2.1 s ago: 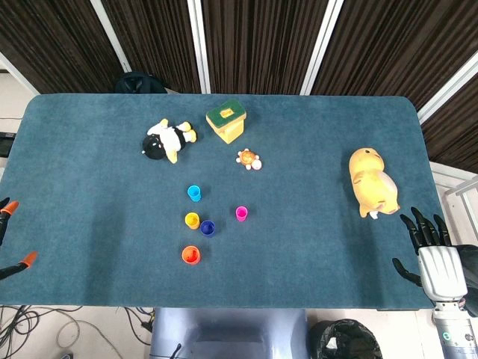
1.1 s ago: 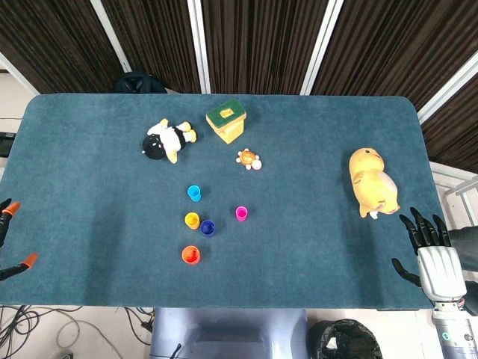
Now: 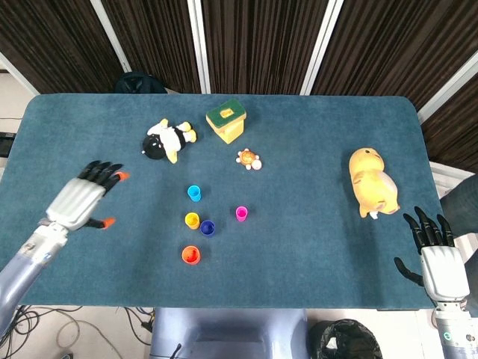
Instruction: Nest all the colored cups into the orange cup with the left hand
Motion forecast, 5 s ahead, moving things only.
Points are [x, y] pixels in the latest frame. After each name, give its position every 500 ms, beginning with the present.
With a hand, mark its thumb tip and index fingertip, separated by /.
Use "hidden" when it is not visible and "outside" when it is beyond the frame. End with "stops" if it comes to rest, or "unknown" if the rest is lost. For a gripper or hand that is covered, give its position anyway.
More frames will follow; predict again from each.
dark blue cup: [208, 228] [208, 228] [208, 228] [208, 228] [208, 228] [208, 228] [207, 229] [210, 223] [202, 228] [184, 244] [183, 250]
left robot hand: [114, 220]/[128, 175] [163, 224]/[185, 186] [182, 233]/[205, 199] [184, 236]/[206, 205] [192, 237]/[211, 211] [200, 237]/[217, 216] [201, 236]/[214, 220] [205, 230]/[217, 215] [196, 236]/[209, 220] [177, 253]/[192, 235] [176, 257]/[192, 241]

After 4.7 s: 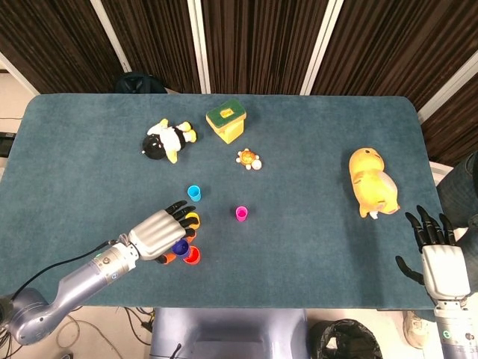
dark blue cup: [181, 248] [184, 251] [189, 253] stops
yellow cup: [193, 221] [193, 221] [193, 221] [193, 221] [193, 221] [193, 221] [193, 221] [193, 221] [193, 221] [192, 221] [205, 212]
left robot hand: [174, 256]/[190, 239] [178, 258]/[193, 242] [182, 259]/[201, 242] [183, 254]/[209, 228] [180, 237]/[207, 203] [180, 223]/[200, 194] [181, 227]/[198, 204] [184, 227]/[200, 208] [187, 227]/[203, 208] [187, 227]/[199, 212] [199, 218]/[211, 203]

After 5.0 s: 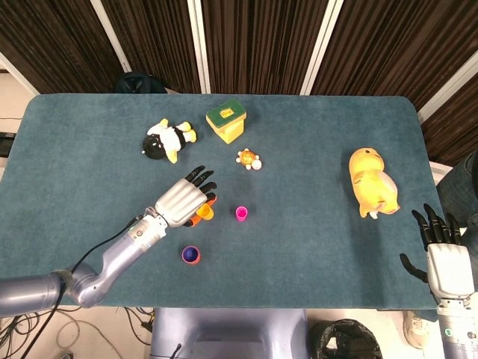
yellow cup: [205, 212] [192, 232] [181, 251] [188, 254] [193, 255] stops
left robot hand: [199, 218]/[211, 203] [185, 239]/[199, 224] [174, 257]/[189, 243] [180, 259]/[196, 246] [183, 259]/[203, 244] [180, 234]/[204, 208] [179, 207]/[202, 176] [183, 201]/[200, 174] [184, 204]/[201, 180] [187, 205]/[202, 184] [190, 204]/[203, 186]

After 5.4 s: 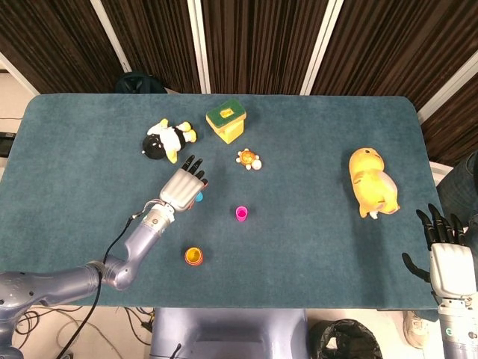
light blue cup: [196, 194] [202, 200] [186, 232] [187, 252] [192, 256] stops
left robot hand: [193, 203]/[205, 185] [197, 207]/[211, 191] [180, 237]/[194, 222] [180, 257]/[197, 244] [187, 260]/[205, 249] [187, 258]/[211, 241] [187, 254]/[219, 229] [211, 225]/[236, 198] [226, 215]/[246, 188] [231, 220]/[249, 195] [234, 222]/[249, 203]

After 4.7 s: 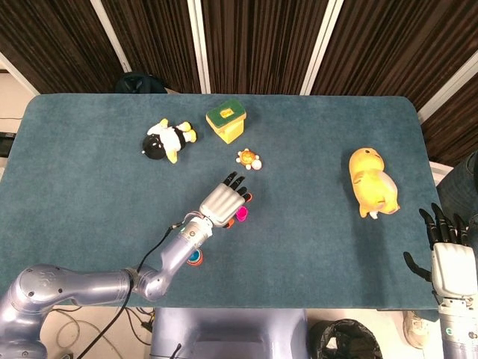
pink cup: [241, 214] [241, 214] [240, 215] [245, 210] [210, 222] [190, 239] [184, 253] [191, 251] [192, 253] stops
left robot hand: [232, 221]/[249, 198] [235, 223]/[249, 206] [237, 221]/[246, 209] [240, 217]/[252, 203] [204, 229]/[218, 214] [183, 245]/[198, 231] [178, 259]/[192, 245] [184, 257]/[199, 243] [185, 259]/[200, 245] [183, 253]/[213, 223] [149, 231]/[170, 190]
right robot hand: [406, 253]/[420, 209] [406, 253]/[421, 209] [406, 253]/[423, 209] [406, 253]/[421, 209] [403, 253]/[419, 210] [403, 253]/[418, 210] [403, 253]/[417, 209] [403, 253]/[417, 209] [404, 252]/[418, 209] [402, 253]/[416, 210] [396, 256]/[406, 213]

